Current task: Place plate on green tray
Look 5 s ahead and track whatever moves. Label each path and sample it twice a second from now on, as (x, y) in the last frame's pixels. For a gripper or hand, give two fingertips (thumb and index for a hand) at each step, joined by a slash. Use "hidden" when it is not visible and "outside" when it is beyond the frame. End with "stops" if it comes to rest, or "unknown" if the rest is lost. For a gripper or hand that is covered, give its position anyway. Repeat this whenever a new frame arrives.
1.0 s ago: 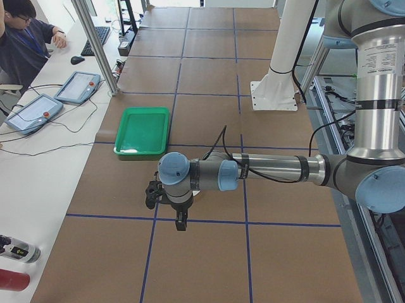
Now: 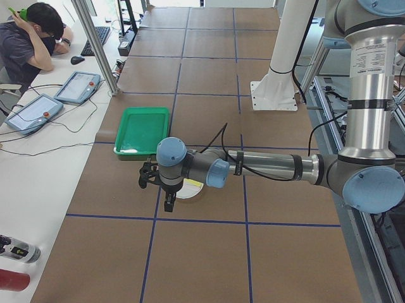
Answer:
white plate with yellow utensil: (185, 181) (185, 181) (185, 181) (185, 181) (185, 181) (187, 179) (190, 176) (189, 165) (183, 149) (160, 132) (149, 128)
black robot gripper: (168, 211)/(170, 207) (173, 208)/(174, 203) (177, 210)/(178, 204) (177, 210)/(179, 204) (178, 209)/(179, 204) (180, 205)/(181, 201) (182, 202)/(183, 198) (182, 189)/(183, 185) (177, 169)/(178, 165) (154, 149)/(155, 145) (146, 143)/(146, 139)

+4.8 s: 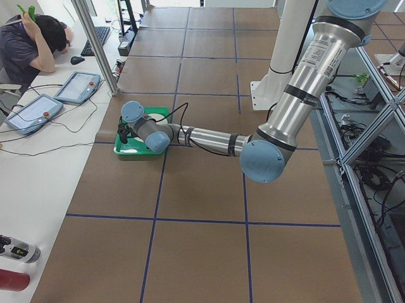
white plate with yellow utensil: (151, 128) (147, 128) (143, 129) stops
black robot gripper: (146, 143)/(146, 139) (146, 143)/(146, 139) (146, 143)/(146, 139) (147, 141)/(147, 137) (149, 136)/(149, 132) (151, 131)/(151, 127) (146, 137)/(144, 133) (137, 161)/(133, 158) (155, 194)/(152, 191) (178, 226)/(178, 222) (185, 235)/(185, 230)
human hand on the left: (27, 15)/(22, 13) (24, 15)/(19, 14) (20, 16)/(15, 15) (19, 17)/(14, 16) (21, 16)/(16, 15) (23, 15)/(18, 14) (21, 16)/(16, 15) (19, 17)/(14, 16) stops

